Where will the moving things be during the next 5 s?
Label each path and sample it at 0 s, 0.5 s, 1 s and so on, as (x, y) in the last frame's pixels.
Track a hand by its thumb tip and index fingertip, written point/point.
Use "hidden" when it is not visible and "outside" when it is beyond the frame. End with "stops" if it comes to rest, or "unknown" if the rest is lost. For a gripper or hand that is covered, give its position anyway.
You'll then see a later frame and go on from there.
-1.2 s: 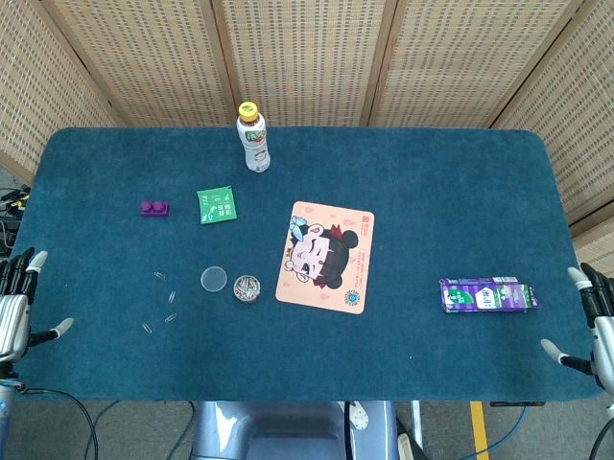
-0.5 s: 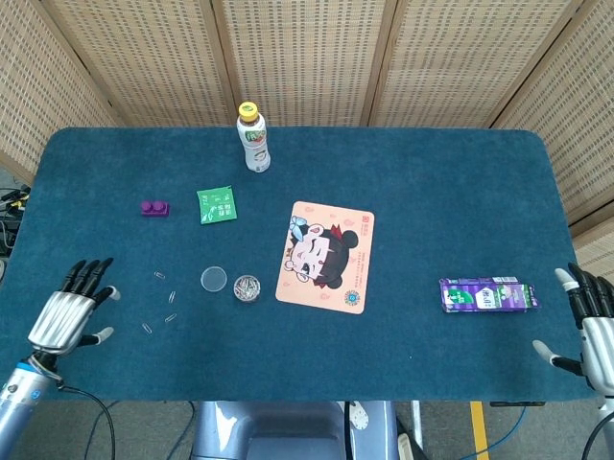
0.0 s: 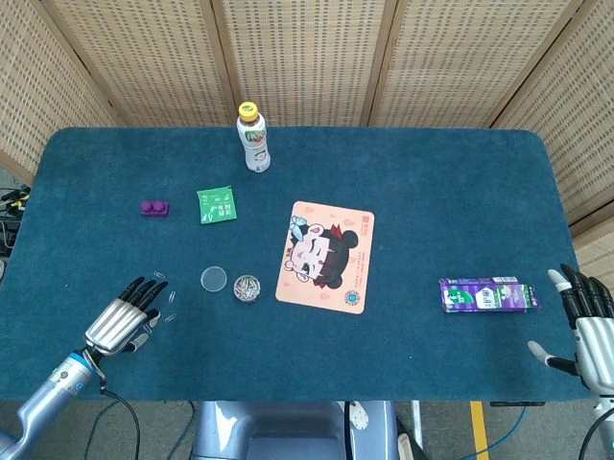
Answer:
silver paper clip: (147, 328) (147, 328) (147, 328) (147, 328) (150, 324) (164, 302) (210, 286) (235, 284) (244, 285) stops
left robot hand: (147, 335)/(152, 325) (145, 332)/(149, 324) (143, 332)/(146, 325) (144, 331)/(147, 326) (148, 325)/(149, 322) (161, 302)/(162, 298) (208, 286)/(210, 282) (231, 284)/(233, 280) (236, 283)/(249, 256) (200, 280)/(214, 250) (164, 280)/(170, 264)

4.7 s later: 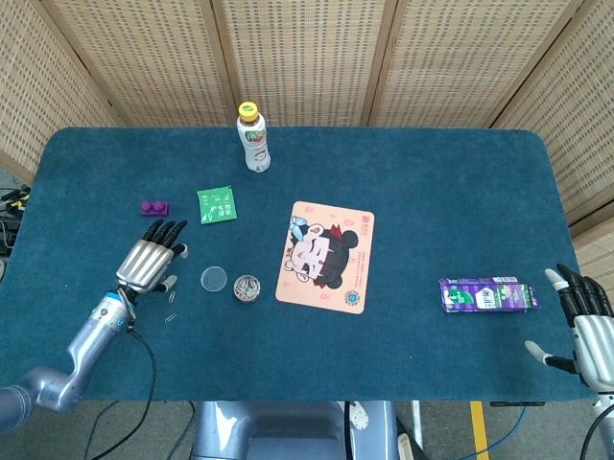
silver paper clip: hidden (159, 275) (159, 275) (159, 275) (159, 276) (165, 272) (196, 270) (234, 279) (243, 283) (246, 287) (247, 287)
left robot hand: (176, 277)/(185, 256) (156, 282)/(159, 269) (156, 278)/(158, 269) (159, 278)/(161, 271) (160, 278)/(161, 273) (166, 274)/(167, 270) (197, 273)/(198, 269) (235, 282)/(236, 278) (241, 285)/(245, 276) (237, 290)/(251, 260) (171, 287)/(169, 229)

